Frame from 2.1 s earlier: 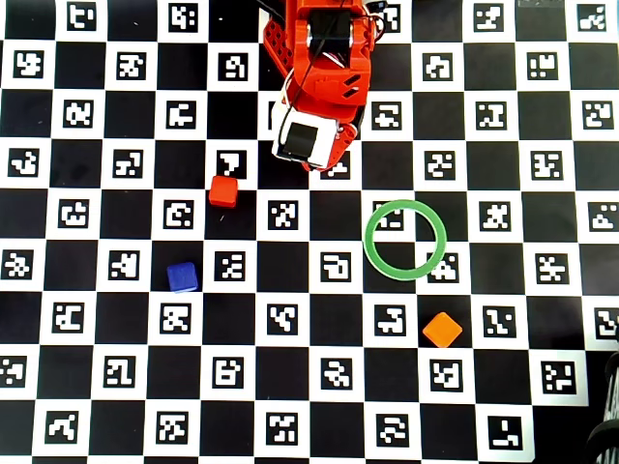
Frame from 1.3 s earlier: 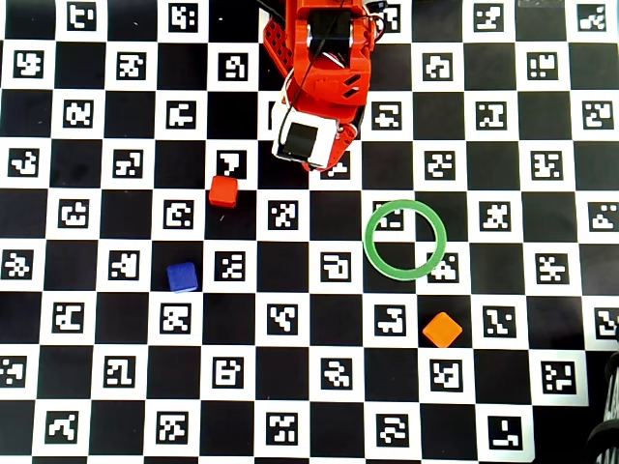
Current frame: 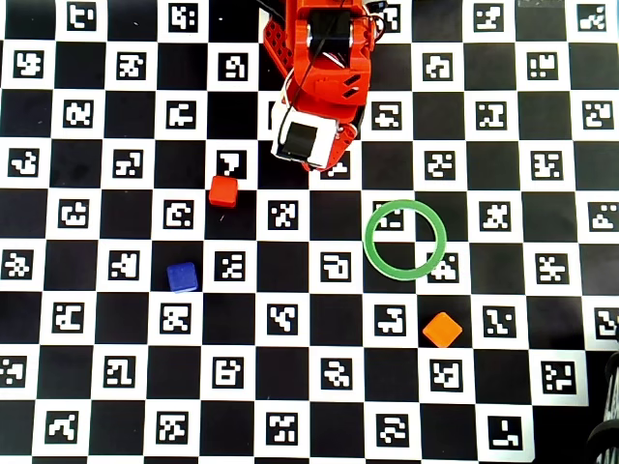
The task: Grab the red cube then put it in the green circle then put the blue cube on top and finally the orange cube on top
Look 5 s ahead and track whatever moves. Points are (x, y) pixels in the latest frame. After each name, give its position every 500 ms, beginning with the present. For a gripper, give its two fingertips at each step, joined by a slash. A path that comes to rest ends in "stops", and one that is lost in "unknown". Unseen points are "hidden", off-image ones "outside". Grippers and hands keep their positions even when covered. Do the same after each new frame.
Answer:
red robot gripper: (308, 169)/(314, 170) (309, 163)/(315, 166) (291, 162)/(293, 177) (272, 161)/(271, 189) (247, 166)/(247, 206) (231, 169)/(230, 219) (229, 173)/(224, 226) (227, 176)/(218, 232) (226, 178)/(216, 228) (226, 179)/(221, 209) (227, 183)/(222, 209)

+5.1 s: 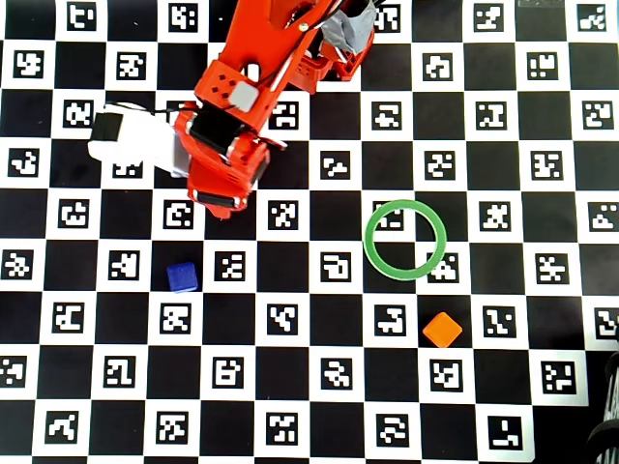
red robot gripper: (227, 184)/(222, 210) (327, 201)/(324, 228) (405, 218)/(403, 245) (422, 231)/(422, 258) (419, 235)/(420, 262) (416, 235)/(417, 261) (414, 234)/(414, 260) (411, 229)/(411, 260) (408, 224)/(408, 266) (393, 231)/(394, 291) (303, 241)/(308, 310)

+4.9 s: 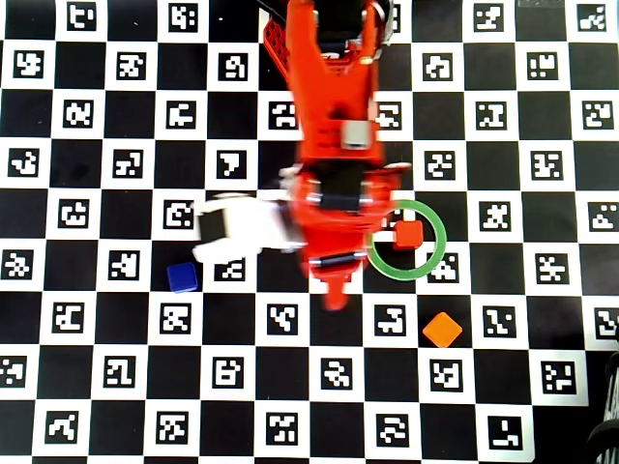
red robot gripper: (330, 240)/(336, 308) (197, 246)/(198, 318) (184, 265)/(182, 332) (182, 263)/(181, 330) (181, 264)/(182, 332) (181, 264)/(187, 332) (182, 267)/(187, 318) (190, 264)/(193, 292) (247, 246)/(249, 274) (351, 227)/(350, 254) (420, 214)/(420, 241)

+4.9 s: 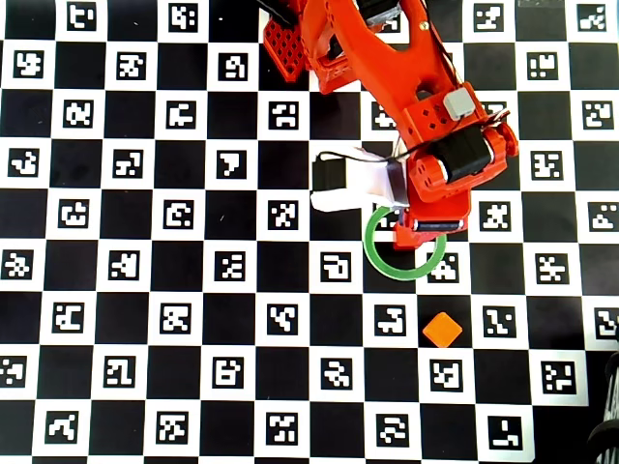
red robot gripper: (421, 211)/(421, 238) (418, 225)/(418, 252) (424, 224)/(425, 251) (420, 225)/(421, 252) (417, 225)/(418, 252) (417, 224)/(420, 264) (419, 222)/(425, 278) (426, 228)/(432, 298) (451, 267)/(453, 341) (450, 296)/(446, 362) (445, 310)/(435, 378)

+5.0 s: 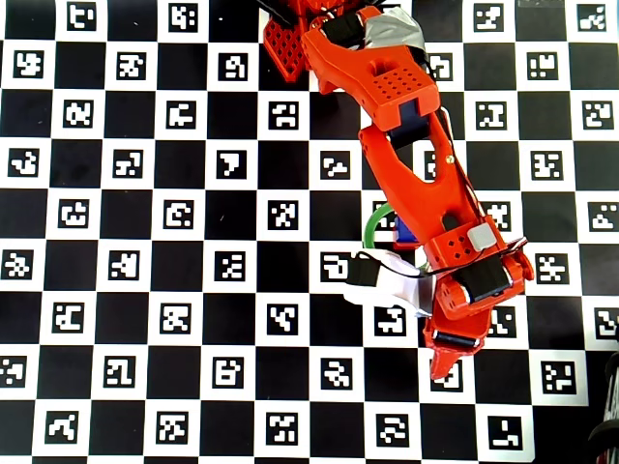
red robot gripper: (445, 310)/(435, 378) (445, 314)/(426, 380) (447, 314)/(420, 378) (447, 319)/(424, 366) (445, 324)/(430, 349) (437, 303)/(424, 328) (416, 255)/(409, 282) (411, 219)/(409, 246) (413, 216)/(411, 243) (415, 215)/(415, 242) (417, 213)/(417, 244)

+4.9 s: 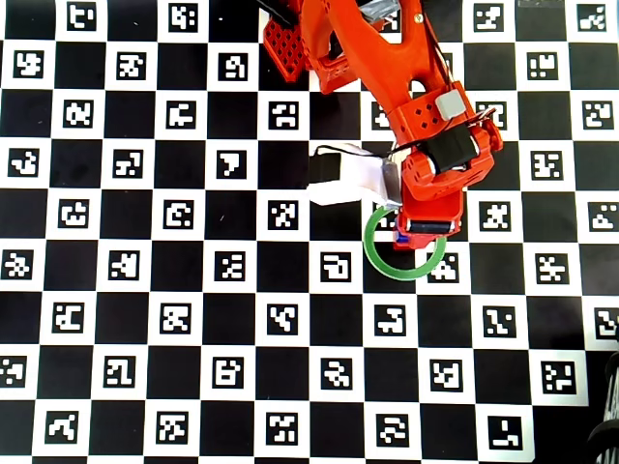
red robot gripper: (417, 215)/(417, 242) (419, 208)/(418, 254) (406, 197)/(408, 263) (350, 198)/(357, 235) (311, 197)/(320, 204) (307, 186)/(315, 187) (308, 175)/(316, 175) (309, 169)/(316, 169) stops

